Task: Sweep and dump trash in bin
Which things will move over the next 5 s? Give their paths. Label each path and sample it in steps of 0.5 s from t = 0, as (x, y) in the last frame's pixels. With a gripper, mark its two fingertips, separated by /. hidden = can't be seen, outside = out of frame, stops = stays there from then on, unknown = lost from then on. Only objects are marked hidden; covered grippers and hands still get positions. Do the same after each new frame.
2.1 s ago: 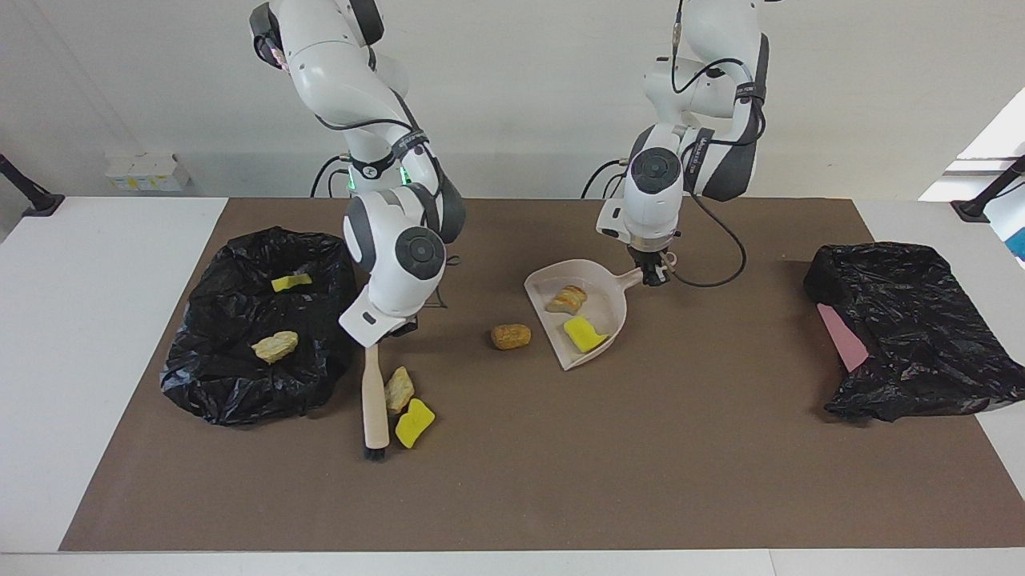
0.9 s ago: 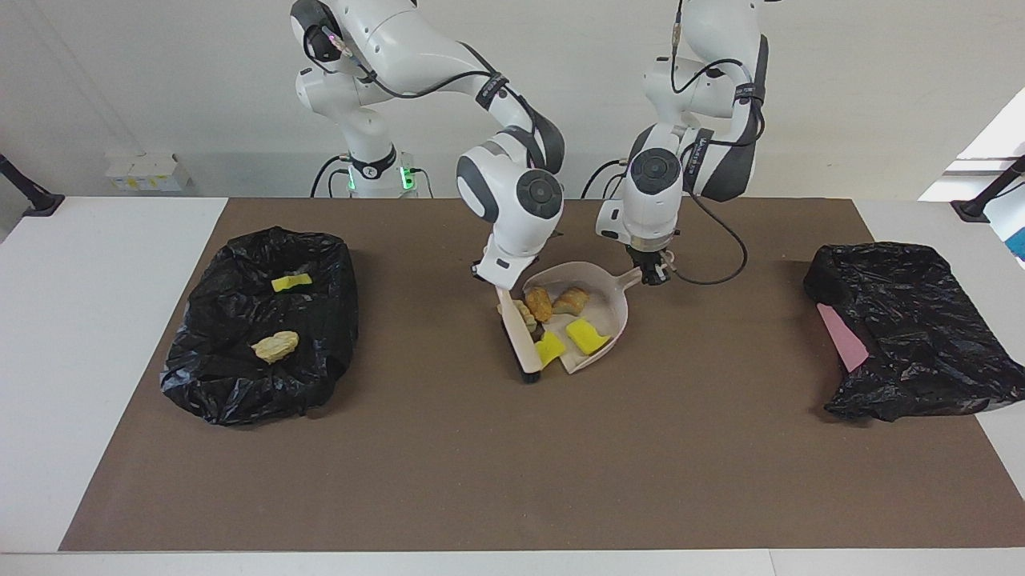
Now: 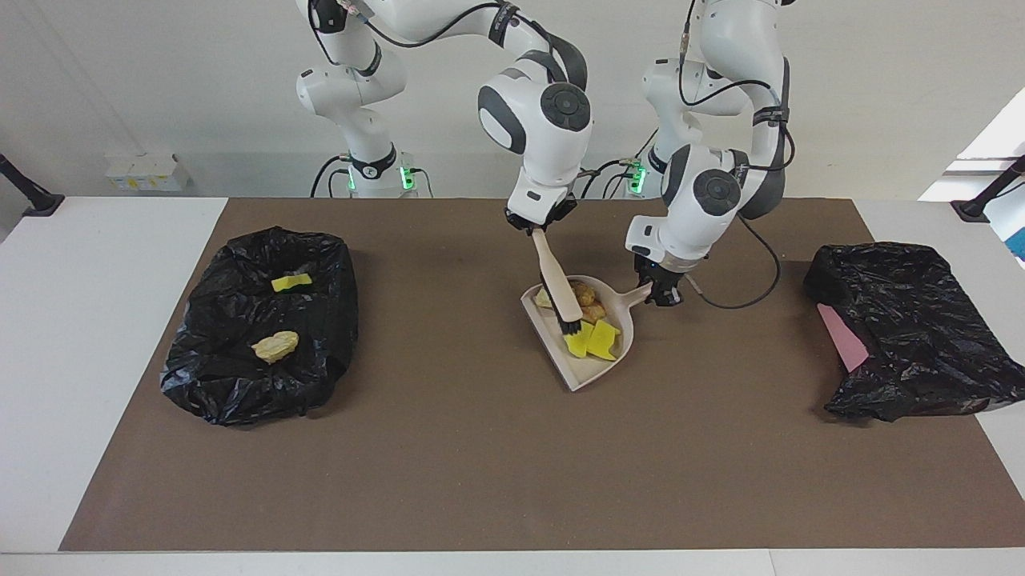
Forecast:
wooden-handled brush: (554, 278) (554, 275) (549, 262) (549, 232) (549, 219) stops
beige dustpan: (581, 328) (581, 331) (631, 339) (697, 333) (743, 320) (856, 292) (898, 291) (957, 296) (989, 297) (991, 292) (974, 286)
yellow and green sponge piece: (578, 339) (577, 342) (621, 348) (687, 342) (732, 330) (844, 300) (885, 301) (923, 316) (915, 341) (910, 350) (910, 350)
yellow sponge piece: (602, 339) (604, 344) (648, 355) (716, 352) (763, 339) (879, 309) (923, 306) (973, 312) (978, 316) (955, 318) (938, 320)
pale bread chunk: (553, 301) (554, 307) (606, 312) (671, 303) (715, 290) (824, 265) (863, 265) (890, 281) (862, 301) stops
brown nugget: (578, 294) (580, 298) (625, 303) (695, 297) (741, 285) (850, 257) (891, 254) (917, 269) (886, 294) stops
golden croissant piece: (589, 312) (591, 315) (635, 324) (703, 320) (749, 308) (861, 280) (905, 277) (939, 287) (908, 306) (891, 314) (891, 314)
robot's left gripper: (640, 289)/(647, 301) (646, 297)/(653, 309) (692, 307)/(700, 320) (778, 303)/(786, 317) (866, 279)/(875, 293) (938, 256)/(948, 269) outside outside outside outside outside
robot's right gripper: (529, 233)/(541, 230) (529, 230)/(541, 228) (537, 217)/(549, 216) (539, 187)/(549, 187) (546, 183)/(556, 183) (542, 187)/(552, 187) (538, 191)/(557, 191) (526, 204)/(565, 206) (455, 193)/(500, 198) (368, 185)/(419, 193) (343, 196)/(397, 202)

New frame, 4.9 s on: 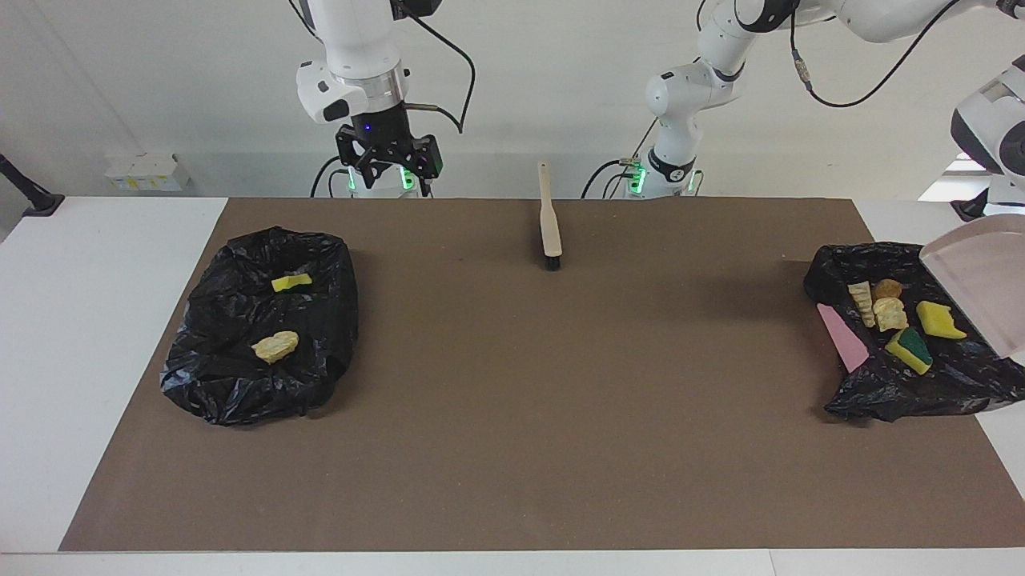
beige dustpan: (996, 285) (905, 288) (815, 311) (782, 321) (677, 341) (583, 341) (546, 334) stops
robot's left gripper: outside (969, 234)/(982, 248) (892, 248)/(906, 262) (783, 267)/(797, 277) (691, 277)/(705, 285) (595, 274)/(610, 278) (544, 271)/(558, 273) (551, 274)/(592, 279) (623, 301)/(668, 305) (726, 311)/(777, 314) (782, 274)/(833, 274)
robot's right gripper: (343, 194)/(397, 200) (330, 197)/(384, 204) (292, 196)/(347, 203) (272, 202)/(328, 207) (260, 204)/(317, 206) stops

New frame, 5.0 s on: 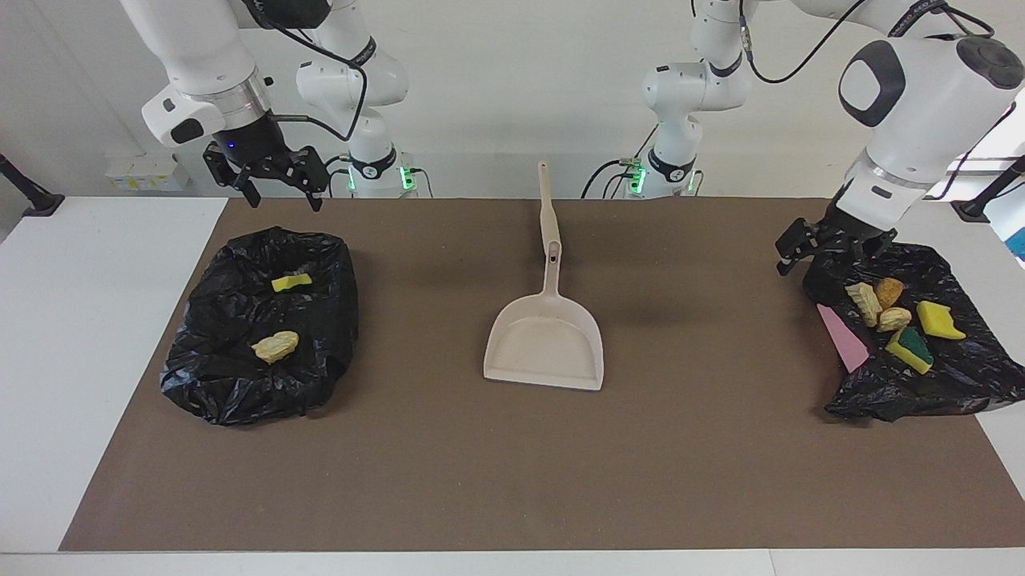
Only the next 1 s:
robot's left gripper: (784, 272)/(835, 272) (796, 225)/(847, 224) (795, 212)/(847, 212)

